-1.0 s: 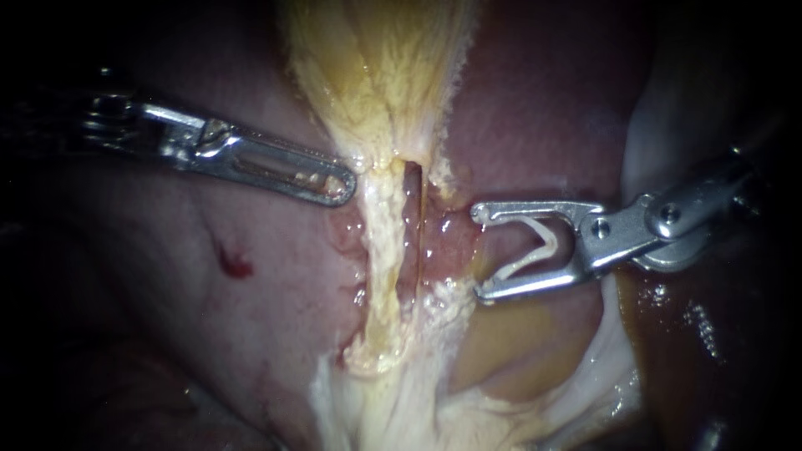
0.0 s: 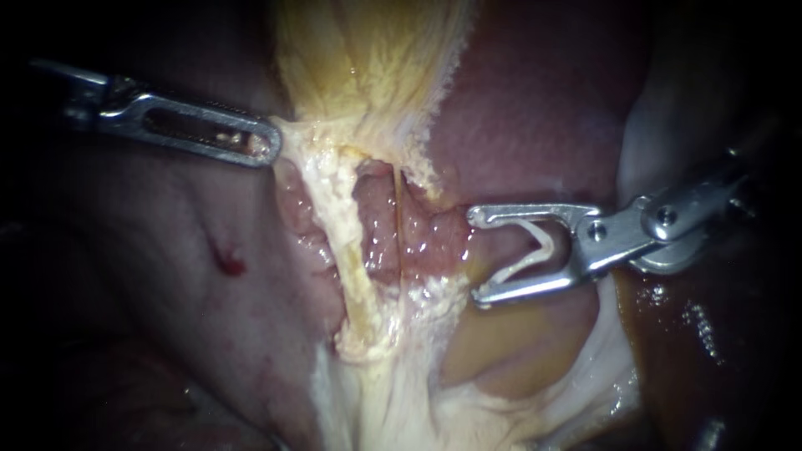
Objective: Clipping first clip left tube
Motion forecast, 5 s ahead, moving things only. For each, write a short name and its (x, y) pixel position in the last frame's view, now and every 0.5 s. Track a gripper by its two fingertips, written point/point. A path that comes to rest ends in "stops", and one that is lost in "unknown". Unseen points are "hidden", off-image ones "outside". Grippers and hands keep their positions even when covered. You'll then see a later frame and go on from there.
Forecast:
white surgical clip: (520, 252) (470, 273) (428, 288) (420, 280) (405, 288) (378, 303) (354, 316) (356, 322) (364, 340) (363, 348) (361, 356)
thick pale tube (cystic duct): (346, 247) (347, 248) (348, 249) (348, 249) (349, 249) (345, 249) (341, 250) (342, 252) (344, 259) (343, 263) (342, 267)
left gripper: (279, 143)/(277, 148) (283, 144)/(280, 149) (286, 144)/(284, 149) (288, 145)/(285, 150) (289, 146)/(287, 151) (294, 147)/(291, 152) (299, 147)/(297, 152) (301, 148)/(298, 153) (297, 151)/(294, 156) stops
right gripper: (471, 215)/(476, 299) (426, 241)/(426, 318) (388, 260)/(385, 331) (382, 252)/(380, 320) (370, 263)/(361, 326) (337, 278)/(336, 343) (307, 290)/(314, 359) (306, 296)/(313, 364) (310, 313)/(323, 385) (309, 322)/(323, 394) (307, 332)/(322, 402)

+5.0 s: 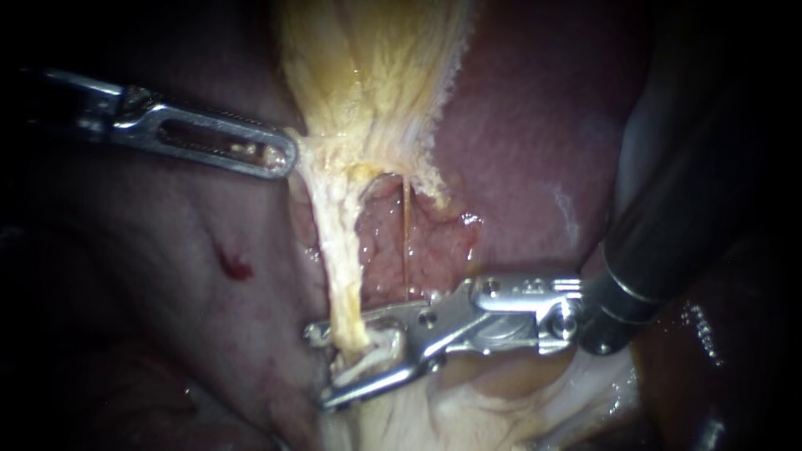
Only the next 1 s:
white surgical clip: (361, 356) (360, 333) (358, 333)
right gripper: (307, 332)/(322, 402) (309, 335)/(309, 348) (308, 335)/(308, 350)

